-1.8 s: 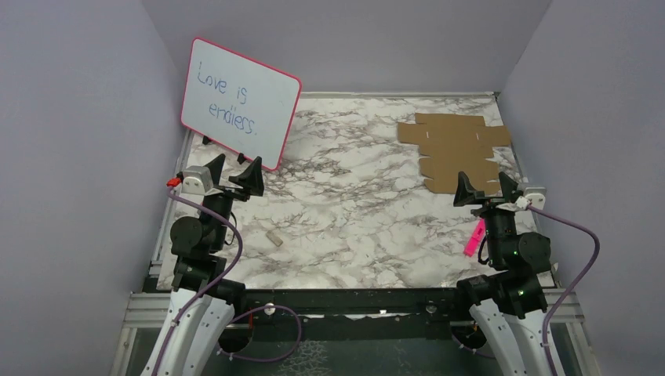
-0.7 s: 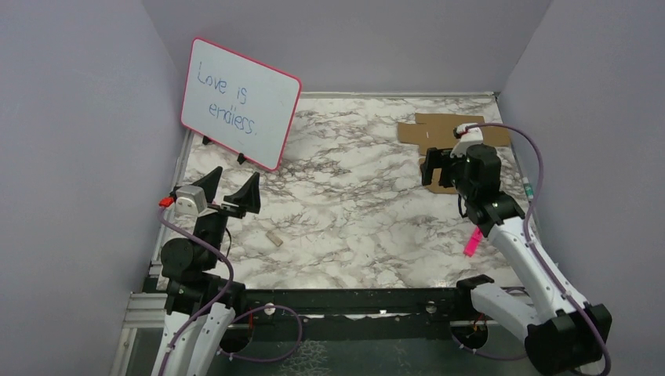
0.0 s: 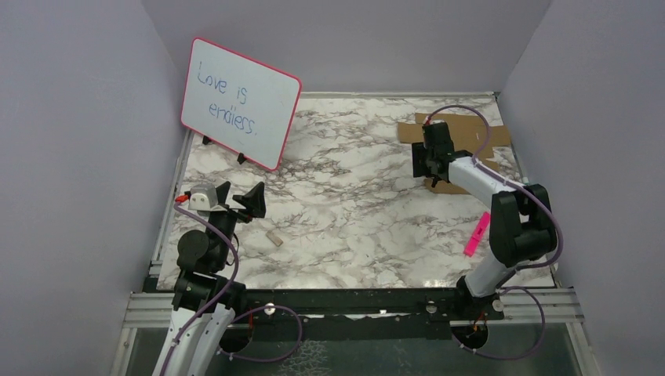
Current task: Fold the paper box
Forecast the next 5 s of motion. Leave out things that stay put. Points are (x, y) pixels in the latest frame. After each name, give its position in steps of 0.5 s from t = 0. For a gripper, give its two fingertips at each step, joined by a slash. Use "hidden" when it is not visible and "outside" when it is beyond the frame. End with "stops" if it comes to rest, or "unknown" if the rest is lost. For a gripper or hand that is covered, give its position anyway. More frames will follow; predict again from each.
flat brown cardboard box blank: (456, 152) (456, 152) (448, 159) (427, 177) (406, 195) (388, 203) stops
robot's left gripper: (229, 181)/(261, 181) (230, 182)/(261, 182) (230, 181)/(262, 182) (232, 181)/(264, 183) (234, 182)/(266, 184) (237, 182)/(269, 184) (258, 186)/(287, 189) (275, 193)/(301, 194) (283, 197)/(308, 198) (285, 198)/(310, 199) (286, 201)/(312, 202)
robot's right gripper: (420, 171)/(441, 170) (415, 166)/(431, 163) (422, 165)/(428, 163) (411, 176)/(411, 175) (377, 205)/(377, 205) (340, 219)/(348, 216) (354, 196)/(379, 192) (365, 201)/(393, 201) (360, 212)/(387, 215) (350, 222)/(377, 225) (328, 229)/(356, 229)

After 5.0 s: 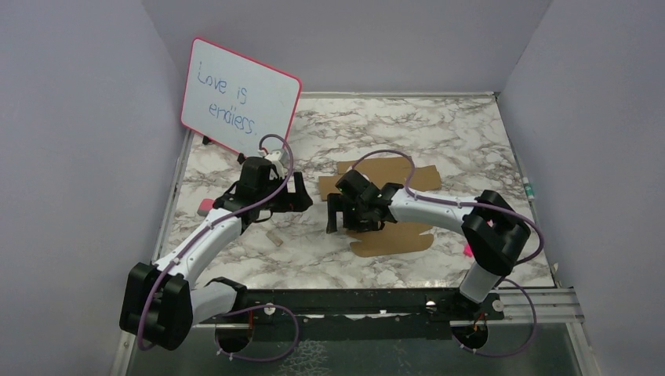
flat brown cardboard box blank: (384, 205) (384, 205) (384, 205) (384, 205) (384, 205) (381, 207) (372, 211) (363, 216) (356, 219) stops
robot's left gripper: (286, 201)/(312, 202) (297, 195)/(318, 193) (312, 191)/(325, 188) (316, 191)/(326, 189) (321, 189)/(327, 188) (318, 192)/(322, 191) (308, 198)/(314, 197) (310, 199)/(319, 198) (323, 204)/(332, 203) (327, 203)/(335, 202) (317, 197)/(330, 196)
robot's right gripper: (329, 229)/(357, 230) (356, 195)/(382, 195) (390, 175)/(412, 181) (428, 166)/(444, 179) (429, 174)/(436, 181) (426, 189)/(428, 191) (410, 197)/(410, 197) (401, 196)/(401, 196) (399, 198)/(400, 198) (397, 205)/(399, 203) (391, 198)/(401, 194)

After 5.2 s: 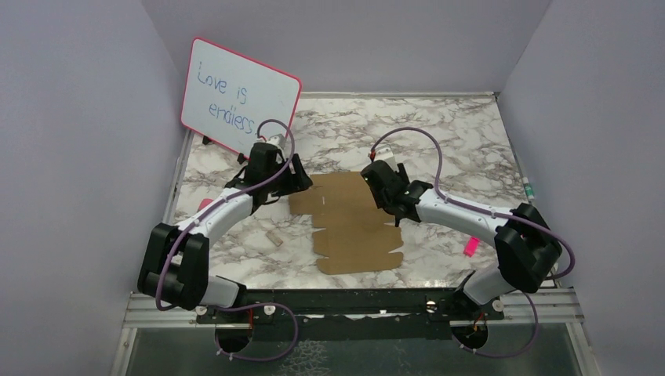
robot's left gripper: (294, 187)/(312, 183) (280, 198)/(298, 191) (291, 202)/(299, 198) (301, 197)/(302, 197) (301, 195)/(301, 195) (303, 194)/(306, 194) (295, 177)/(306, 178) (300, 174)/(319, 171) (307, 178)/(326, 175) (312, 175)/(327, 172) (320, 176)/(331, 174)
robot's right gripper: (385, 194)/(402, 188) (352, 199)/(374, 193) (343, 210)/(363, 205) (339, 208)/(358, 204) (337, 207)/(356, 205) (338, 208)/(357, 205) (344, 205)/(364, 202) (349, 195)/(367, 194) (346, 200)/(363, 198) (342, 199)/(359, 197) (341, 198)/(357, 196)

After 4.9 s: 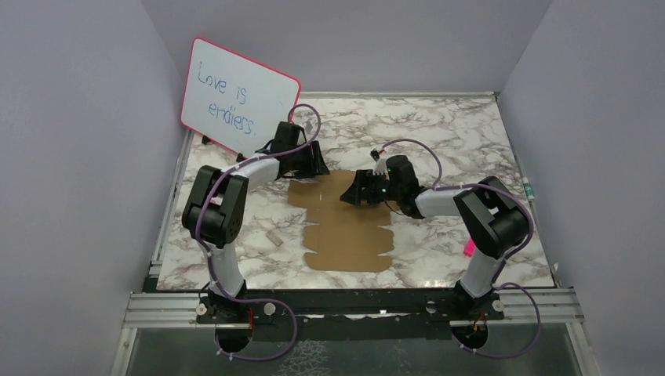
flat brown cardboard box blank: (348, 219) (347, 218) (347, 218) (348, 219) (351, 220) (355, 220) (356, 220) (360, 219) stops
robot's left gripper: (317, 175)/(329, 172) (326, 177)/(337, 176) (311, 178)/(327, 178) (302, 211)/(318, 210) (308, 212)/(321, 210) (315, 217)/(325, 217) (326, 215)/(334, 216) (329, 214)/(338, 215) (338, 187)/(354, 188) (346, 191)/(363, 192) (347, 194)/(364, 195)
robot's right gripper: (341, 198)/(357, 196) (341, 198)/(357, 195) (345, 198)/(361, 196) (350, 215)/(365, 214) (348, 216)/(363, 215) (348, 215)/(363, 214) (347, 215)/(362, 214) (347, 212)/(363, 211) (365, 173)/(384, 172) (383, 173)/(402, 178) (380, 173)/(398, 179)

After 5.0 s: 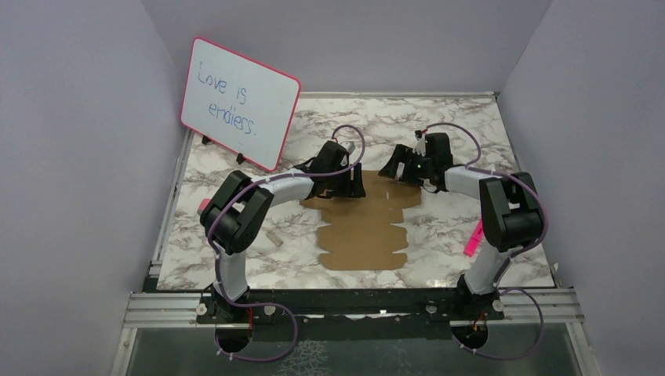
robot's left gripper: (347, 194)/(364, 195) (349, 194)/(365, 195) (350, 193)/(366, 194) (351, 192)/(367, 192) (351, 191)/(367, 192) (351, 191)/(367, 192) (351, 191)/(367, 192) (351, 191)/(367, 192) (350, 192)/(367, 193) (345, 183)/(363, 185) (329, 204)/(348, 205)
robot's right gripper: (380, 173)/(399, 179) (379, 173)/(396, 178) (368, 170)/(384, 174) (365, 175)/(383, 178) (383, 191)/(404, 193) (386, 209)/(408, 213) (382, 212)/(403, 216) (379, 210)/(397, 213) (372, 212)/(391, 214) (371, 185)/(393, 181) (355, 175)/(372, 165)

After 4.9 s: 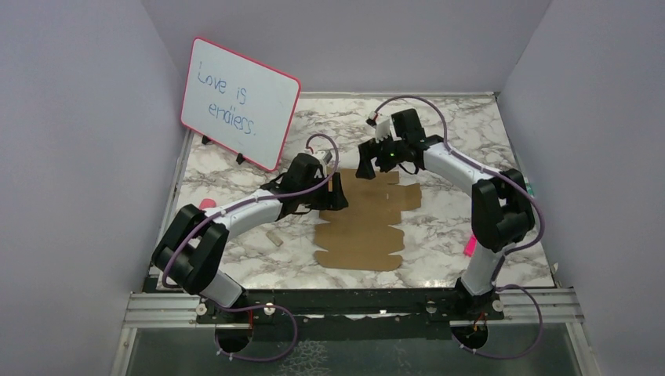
flat brown cardboard box blank: (361, 218) (361, 219) (361, 219) (361, 220) (361, 221) (362, 223) (361, 223) (361, 222) (359, 218) (355, 212) (344, 221)
robot's left gripper: (330, 203)/(348, 204) (336, 204)/(353, 204) (346, 212)/(362, 214) (350, 223)/(364, 225) (352, 222)/(366, 223) (353, 221)/(366, 223) (350, 219)/(364, 221) (350, 219)/(364, 221) (349, 218)/(363, 220) (329, 203)/(344, 204) (317, 229)/(332, 228)
robot's right gripper: (357, 176)/(374, 166) (351, 176)/(363, 164) (352, 177)/(360, 166) (352, 180)/(357, 171) (355, 176)/(357, 172) (358, 184)/(359, 181) (360, 182)/(362, 176) (361, 182)/(362, 177) (361, 179)/(361, 179) (355, 167)/(355, 167) (350, 178)/(350, 178)

